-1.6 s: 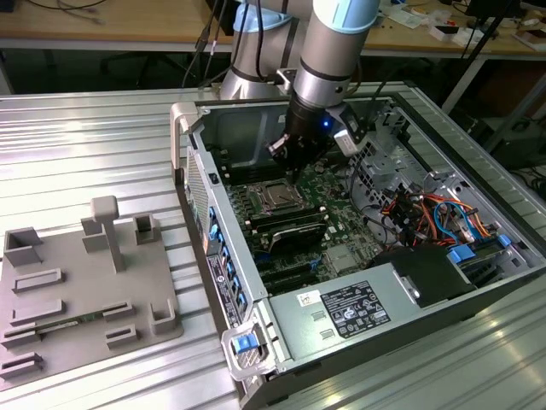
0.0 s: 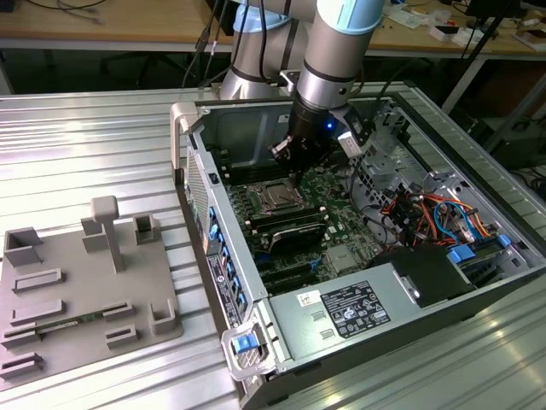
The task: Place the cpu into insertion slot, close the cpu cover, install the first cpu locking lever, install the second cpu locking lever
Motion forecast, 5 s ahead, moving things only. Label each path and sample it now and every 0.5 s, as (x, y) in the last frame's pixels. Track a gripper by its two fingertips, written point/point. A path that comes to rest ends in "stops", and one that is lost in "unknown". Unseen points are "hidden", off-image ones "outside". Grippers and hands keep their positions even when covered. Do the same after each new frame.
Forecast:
gripper: (297, 180)/(297, 180) (297, 179)/(297, 179) (298, 177)/(298, 178) (300, 180)/(299, 180) (303, 183)/(303, 183) (308, 183)/(308, 183) (312, 185)/(311, 186) (313, 186)/(312, 186) (313, 186)/(312, 186) (313, 186)/(313, 186) (308, 195)/(308, 195)

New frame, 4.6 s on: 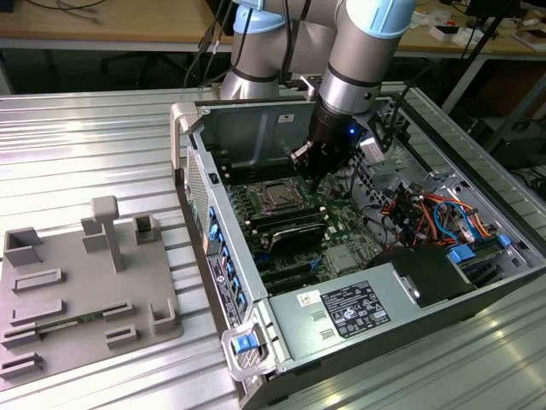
gripper: (313, 186)/(313, 186) (308, 195)/(307, 195) (299, 198)/(299, 198) (290, 201)/(290, 201) (286, 203)/(285, 203) (285, 203)/(285, 203) (284, 202)/(283, 202) (283, 202)/(283, 202) (282, 204)/(282, 204) stops

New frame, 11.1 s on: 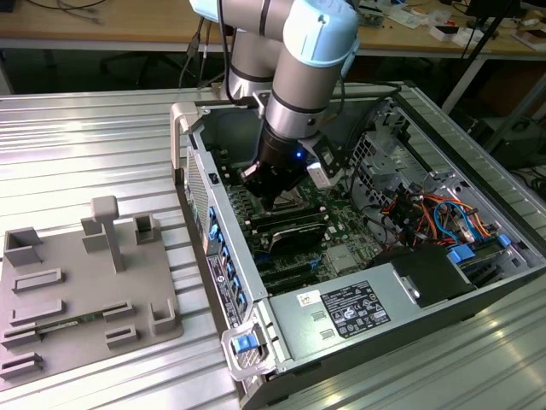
gripper: (270, 202)/(270, 202) (272, 200)/(272, 200) (279, 198)/(278, 198) (286, 195)/(285, 195) (291, 192)/(291, 192) (296, 190)/(296, 190) (299, 189)/(299, 190) (302, 192)/(302, 192) stops

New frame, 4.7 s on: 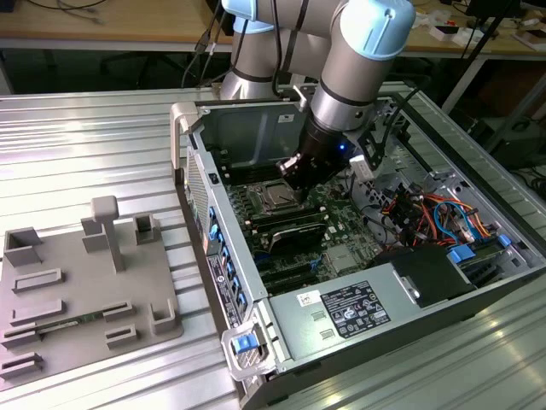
gripper: (303, 195)/(302, 195) (302, 195)/(302, 195) (300, 194)/(300, 194) (300, 194)/(300, 194) (300, 194)/(300, 194) (300, 194)/(300, 194) (301, 195)/(301, 195) (300, 195)/(299, 195) (299, 196)/(299, 196) (298, 199)/(297, 199) (293, 201)/(293, 201)

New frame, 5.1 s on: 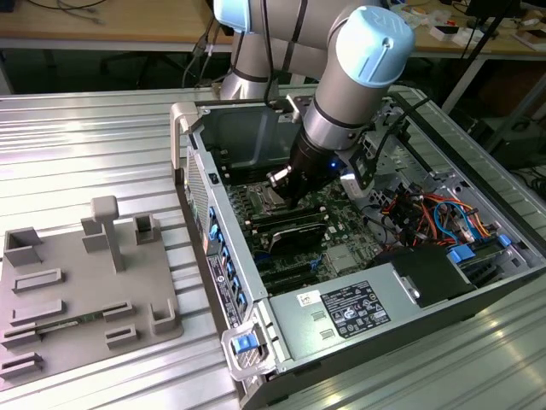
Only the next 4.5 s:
gripper: (293, 201)/(293, 201) (289, 203)/(289, 203) (284, 205)/(284, 205) (280, 206)/(279, 206) (277, 206)/(277, 206) (274, 207)/(274, 207) stops

